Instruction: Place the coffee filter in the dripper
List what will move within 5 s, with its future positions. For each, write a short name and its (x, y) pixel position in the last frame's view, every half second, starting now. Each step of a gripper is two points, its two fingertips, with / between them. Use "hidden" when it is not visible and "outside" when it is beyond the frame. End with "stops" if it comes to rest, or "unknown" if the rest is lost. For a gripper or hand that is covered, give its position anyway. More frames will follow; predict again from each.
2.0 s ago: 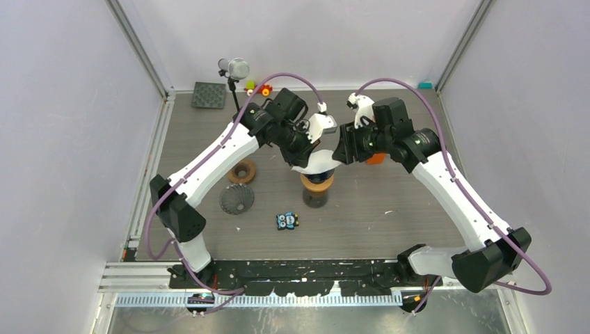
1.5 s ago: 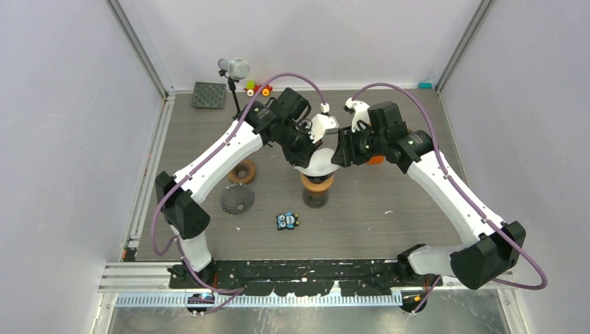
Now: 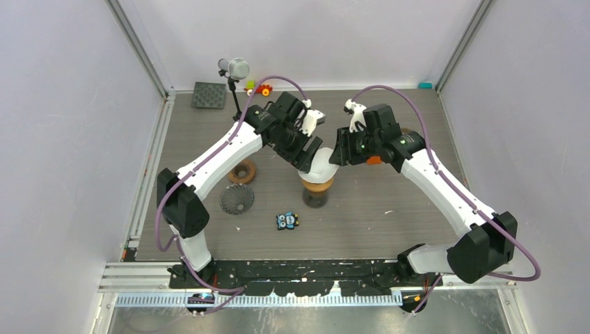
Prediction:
robot's left gripper: (293, 159)/(309, 170) (295, 158)/(310, 169) (295, 160)/(309, 170) (296, 161)/(309, 170) (296, 161)/(310, 170) (296, 162)/(310, 171) (296, 161)/(310, 171) (294, 157)/(310, 168) (293, 152)/(312, 166) (288, 146)/(308, 162) (260, 142)/(280, 159)
robot's right gripper: (331, 161)/(339, 159) (328, 164)/(337, 161) (328, 166)/(337, 163) (328, 166)/(337, 163) (327, 167)/(336, 164) (327, 166)/(336, 163) (326, 165)/(335, 161) (328, 162)/(337, 158) (328, 162)/(336, 157) (329, 159)/(338, 154) (341, 142)/(352, 137)

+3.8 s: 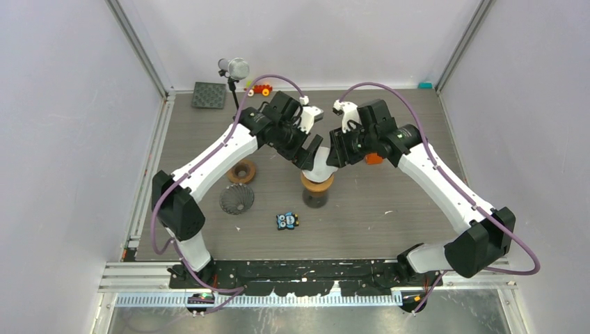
clear glass carafe with brown band: hidden hidden hidden (400, 144) (400, 144) (400, 144) (402, 145) (406, 154) (393, 177) (370, 180) (369, 181)
robot's left gripper: (294, 154)/(312, 167) (290, 147)/(310, 162) (273, 144)/(293, 163) (230, 149)/(252, 160) (223, 163)/(244, 173) (225, 153)/(246, 164) stops
robot's right gripper: (328, 163)/(337, 158) (328, 160)/(337, 156) (333, 150)/(344, 145) (372, 130)/(387, 128) (400, 133)/(416, 131) (404, 136)/(416, 131) (402, 145)/(409, 141) (411, 145)/(411, 145) (395, 174)/(395, 174) (374, 179)/(374, 179) (372, 180)/(372, 180)

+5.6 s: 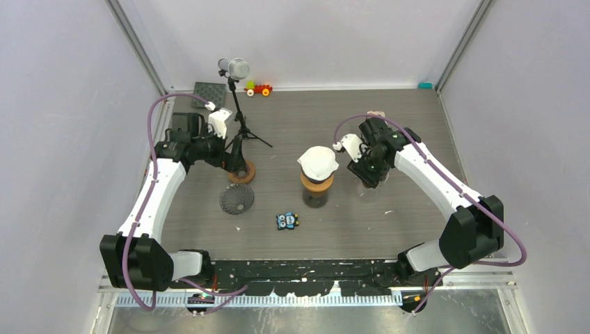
white paper coffee filter: (318, 162) (318, 162) (318, 162) (318, 162) (318, 162) (318, 162) (318, 162) (317, 162) (316, 162) (314, 161) (306, 158)
robot's right gripper: (368, 186)/(373, 178) (358, 183)/(369, 169) (344, 191)/(351, 178) (352, 186)/(359, 174) (374, 182)/(379, 176) (368, 177)/(380, 161) (346, 187)/(352, 174) (335, 185)/(339, 175) (328, 184)/(331, 176) (323, 188)/(326, 181) (316, 190)/(318, 183)

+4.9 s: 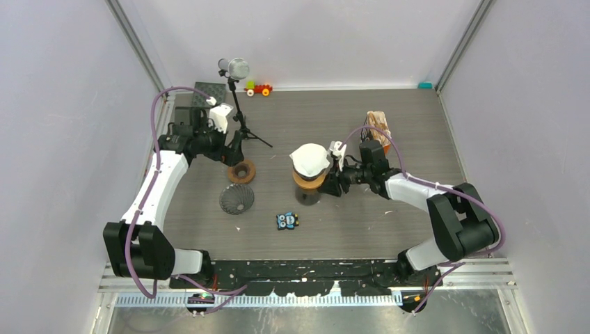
white paper coffee filter: (310, 160) (298, 155) stops
dripper with wooden collar on dark carafe: (309, 181) (298, 176) stops
clear glass carafe with brown band: (371, 177) hidden hidden (374, 176) (374, 176) (374, 176) (375, 177) (368, 181) (348, 188) stops
robot's left gripper: (221, 148)/(243, 158) (214, 150)/(237, 160) (212, 149)/(236, 160) (214, 149)/(237, 160) (218, 147)/(241, 158) (220, 147)/(242, 159) (218, 149)/(240, 162) (213, 154)/(236, 166) (215, 159)/(237, 168) (219, 158)/(238, 164) (225, 165)/(239, 168)
robot's right gripper: (318, 190)/(320, 183) (307, 186)/(309, 179) (307, 179)/(312, 167) (325, 177)/(333, 163) (359, 162)/(372, 150) (386, 166)/(401, 159) (388, 170)/(391, 169) (380, 172)/(380, 172) (359, 177)/(359, 177) (354, 180)/(365, 173) (357, 177)/(369, 169)

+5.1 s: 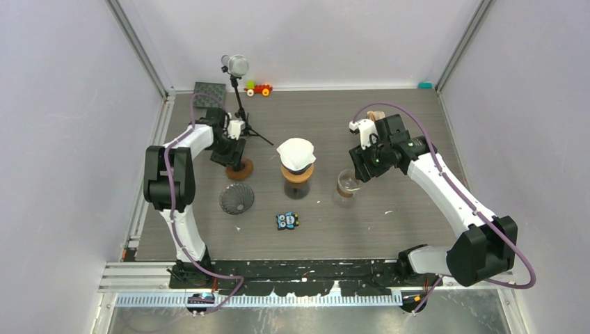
brown wooden ring: (240, 169) (240, 170) (240, 172) (240, 172) (227, 161) (216, 157) (237, 167) (290, 172) (339, 167) (350, 171) (350, 175)
robot's left gripper: (226, 165)/(239, 168) (226, 166)/(236, 169) (222, 165)/(240, 170) (228, 170)/(238, 173) (218, 158)/(226, 159) (200, 152)/(209, 153) (223, 159)/(231, 163) (276, 161)/(282, 170) (338, 150)/(343, 159) (345, 162)/(350, 169) (342, 164)/(347, 171)
robot's right gripper: (357, 177)/(369, 169) (358, 178)/(370, 170) (358, 179)/(370, 171) (358, 180)/(370, 172) (358, 179)/(370, 171) (354, 172)/(366, 164) (355, 170)/(367, 162) (373, 171)/(387, 164) (389, 167)/(404, 164) (394, 168)/(409, 166) (392, 172)/(408, 169)

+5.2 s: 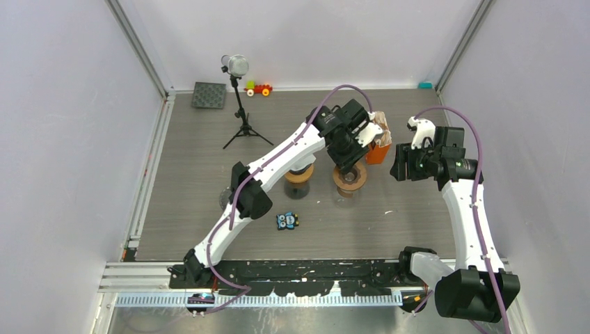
robot's left gripper: (342, 165)/(348, 172) (343, 163)/(349, 172) (343, 163)/(351, 173) (342, 153)/(353, 170) (323, 136)/(337, 160) (245, 148)/(262, 168) (209, 175)/(227, 184) (219, 188)/(232, 194) (225, 192)/(231, 194) (226, 193)/(227, 193) (223, 193)/(225, 194)
robot's right gripper: (392, 172)/(407, 169) (392, 172)/(407, 170) (392, 173)/(407, 171) (389, 173)/(404, 171) (386, 170)/(402, 166) (381, 163)/(398, 159) stops

